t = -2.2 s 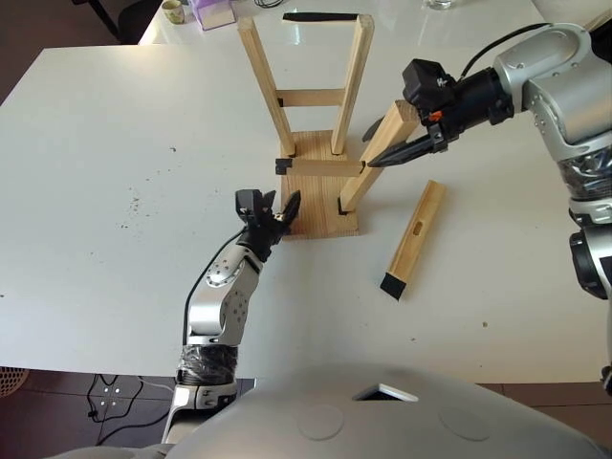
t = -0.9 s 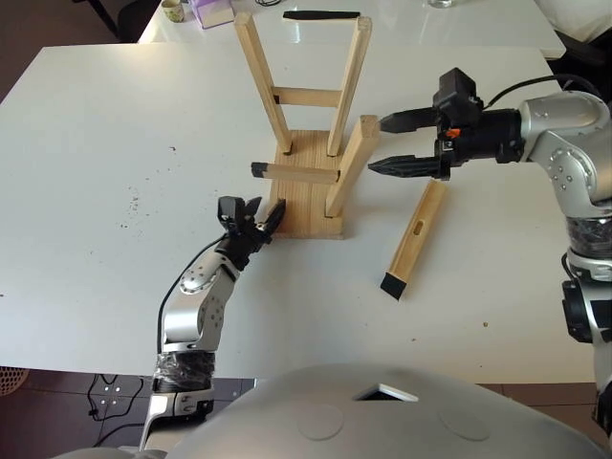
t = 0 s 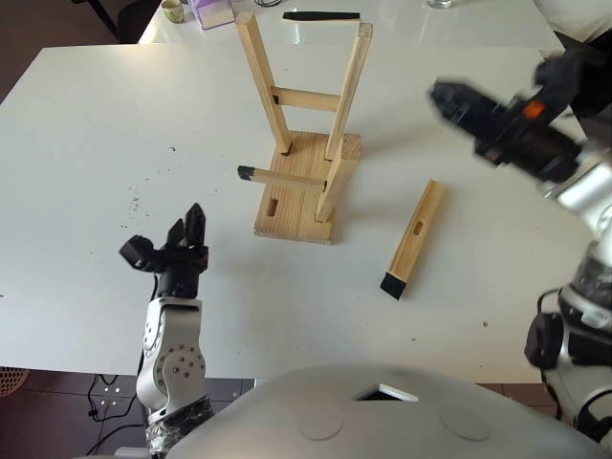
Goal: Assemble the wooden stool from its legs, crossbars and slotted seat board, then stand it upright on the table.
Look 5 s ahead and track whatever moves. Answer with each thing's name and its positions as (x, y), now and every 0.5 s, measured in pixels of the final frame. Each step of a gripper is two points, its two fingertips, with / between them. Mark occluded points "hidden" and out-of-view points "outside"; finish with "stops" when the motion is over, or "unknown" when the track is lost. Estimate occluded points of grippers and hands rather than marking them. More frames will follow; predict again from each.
wooden leg with black tip: (414, 239) (414, 239) (414, 239) (414, 239) (414, 239) (426, 237) (446, 234) (445, 234) (445, 234) (438, 229) (426, 221)
left gripper: (181, 218)/(197, 203) (164, 230)/(176, 216) (147, 242)/(155, 229) (136, 248)/(141, 236) (133, 245)/(137, 232) (147, 239)/(153, 220) (156, 238)/(164, 218) (159, 240)/(168, 220) (161, 242)/(171, 223) stops
right gripper: (435, 82)/(430, 93) outside outside outside (393, 240)/(401, 279) (407, 234)/(420, 271) (441, 211)/(455, 247) (446, 211)/(454, 234) (450, 211)/(452, 220) (449, 213)/(442, 221) (443, 218)/(426, 232)

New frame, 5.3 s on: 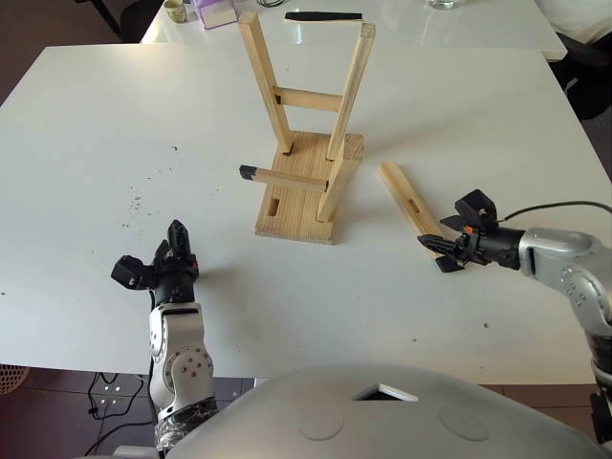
wooden leg with black tip: (419, 216) (421, 215) (419, 214) (462, 53) (481, 22) (477, 5) (421, 11) (363, 33) (362, 33) (337, 26) (218, 51)
left gripper: (164, 239)/(176, 220) (165, 240)/(177, 221) (149, 223)/(163, 203) (105, 96)/(126, 70) (234, 27)/(263, 20) (183, 0)/(226, 0) (212, 0)/(266, 0) (246, 0)/(295, 0) (279, 0)/(327, 0) (261, 0)/(310, 0) (187, 23)/(222, 34)
right gripper: (440, 221)/(417, 238) (452, 238)/(428, 258) (448, 231)/(428, 245) (470, 99)/(458, 100) (486, 52)/(473, 49) (483, 24)/(470, 27) (453, 20)/(442, 56) (439, 69)/(440, 117) (432, 67)/(430, 115) (420, 68)/(421, 117) (459, 58)/(453, 98)

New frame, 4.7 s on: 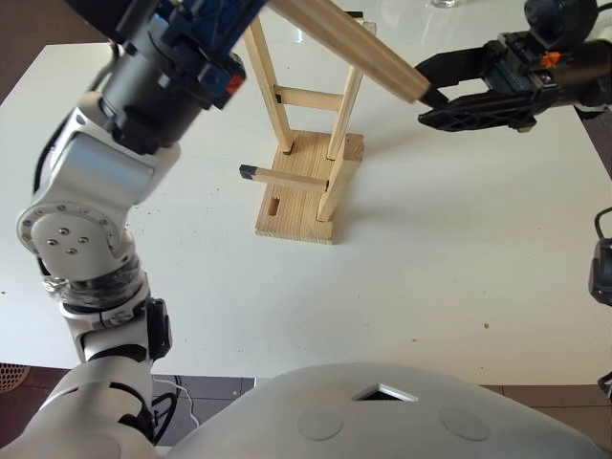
wooden stool assembly: (304, 145) (304, 145) (313, 146) (325, 146) (332, 146) (325, 145) (318, 143) (313, 141) (309, 139) (305, 137) (312, 133)
wooden leg with black tip: (320, 21) (149, 71) (155, 107) (205, 140) (247, 166) (255, 172) (264, 177) (270, 179) (273, 179) (276, 179) (280, 171)
left gripper: (241, 0)/(290, 0) (152, 39)/(177, 57) (172, 75)/(192, 96) (220, 110)/(239, 131) (260, 139)/(278, 161) (271, 148)/(287, 171) (282, 156)/(295, 181) (288, 159)/(300, 184) (291, 159)/(304, 183) (293, 159)/(307, 183) (300, 155)/(311, 179)
right gripper: (414, 68)/(418, 119) (490, 51)/(477, 84) (490, 51)/(474, 80) (472, 56)/(455, 83) (455, 61)/(438, 86) (447, 67)/(428, 92) (439, 73)/(419, 97) (409, 93)/(392, 112) (363, 121)/(353, 134) (318, 150)/(314, 155) (368, 114)/(364, 118)

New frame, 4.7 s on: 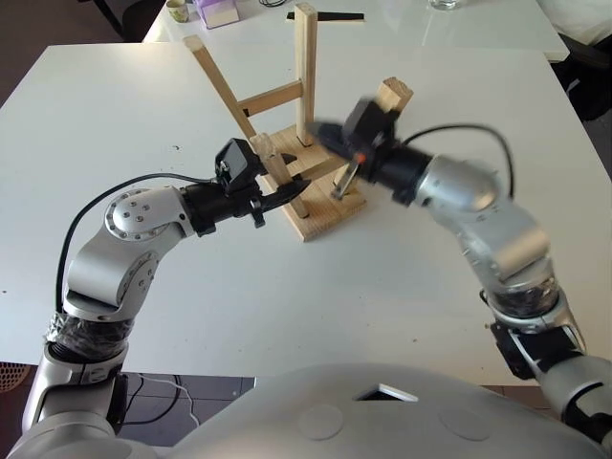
wooden stool assembly: (307, 136) (315, 132) (318, 143) (317, 142) stops
wooden leg with black tip: (279, 176) (281, 168) (269, 182) (266, 177) (264, 175) (263, 174) (262, 171) stops
left gripper: (297, 157)/(312, 181) (301, 153)/(311, 178) (291, 168)/(295, 196) (240, 192)/(253, 206) (183, 190)/(196, 193) (161, 161)/(165, 160) (204, 149)/(208, 148) (228, 117)/(233, 117) (247, 80)/(252, 82) (265, 91)/(270, 93) (282, 172)/(285, 175)
right gripper: (311, 123)/(307, 127) (405, 108)/(402, 112) (409, 121)/(405, 126) (424, 145)/(420, 149) (457, 142)/(454, 144) (487, 117)/(483, 117) (464, 117)/(461, 119) (421, 97)/(417, 100) (373, 71)/(369, 75) (346, 74)/(342, 78) (352, 119)/(349, 123)

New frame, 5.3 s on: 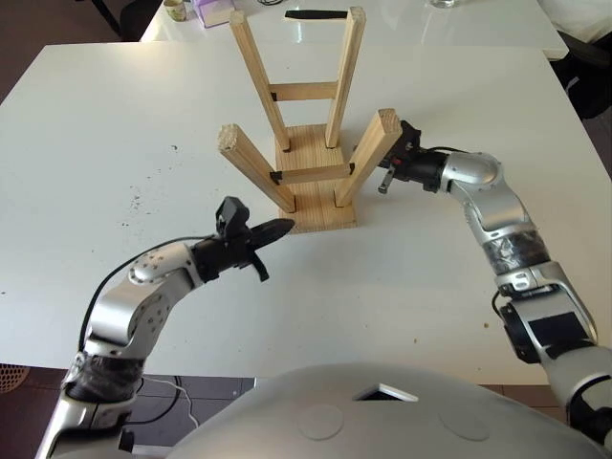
wooden stool assembly: (316, 137) (309, 142) (305, 147) (311, 156) (309, 156) (314, 165) (314, 173) (312, 177) (313, 177) (313, 177) (319, 178)
wooden leg with black tip: (257, 169) (233, 157) (213, 148) (208, 149) (206, 149) (223, 139) (237, 131) (247, 126) (248, 126) (248, 126) (254, 128)
left gripper: (293, 221)/(295, 224) (276, 218)/(279, 221) (266, 214)/(269, 217) (281, 210)/(283, 214) (252, 209)/(255, 212) (272, 208)/(274, 212) (239, 211)/(242, 215) (204, 225)/(206, 229) (237, 238)/(238, 242) (241, 237)/(243, 242) (244, 239)/(246, 244)
right gripper: (355, 146)/(353, 150) (356, 166)/(354, 170) (348, 189)/(347, 193) (302, 224)/(300, 229) (401, 137)/(400, 141) (367, 140)/(366, 144) (378, 165)/(377, 169) (400, 203)/(399, 206) (386, 237)/(385, 240) stops

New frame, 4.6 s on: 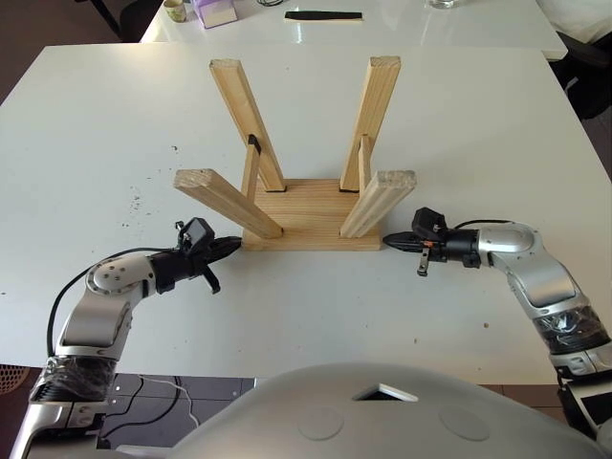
wooden stool assembly: (314, 177) (320, 178) (333, 178) (339, 169) (338, 171) (337, 186) (338, 183) (338, 183) (333, 183) (334, 179) (341, 199)
wooden leg with black tip: (249, 126) (255, 128) (273, 139) (285, 141) (289, 157) (292, 187) (291, 186) (291, 186) (289, 186) (291, 182) (292, 199)
left gripper: (241, 237)/(243, 242) (245, 239)/(246, 244) (250, 246)/(251, 251) (252, 236)/(253, 241) (248, 226)/(250, 231) (243, 224)/(245, 229) (213, 224)/(226, 238) (248, 224)/(256, 251) (257, 224)/(267, 248) (265, 221)/(275, 240) (269, 245)/(279, 261)
right gripper: (383, 237)/(382, 241) (388, 239)/(387, 242) (410, 241)/(410, 246) (424, 233)/(424, 238) (426, 226)/(425, 231) (430, 224)/(428, 229) (459, 212)/(455, 227) (419, 212)/(412, 236) (410, 223)/(404, 246) (400, 225)/(393, 245) (404, 244)/(396, 262)

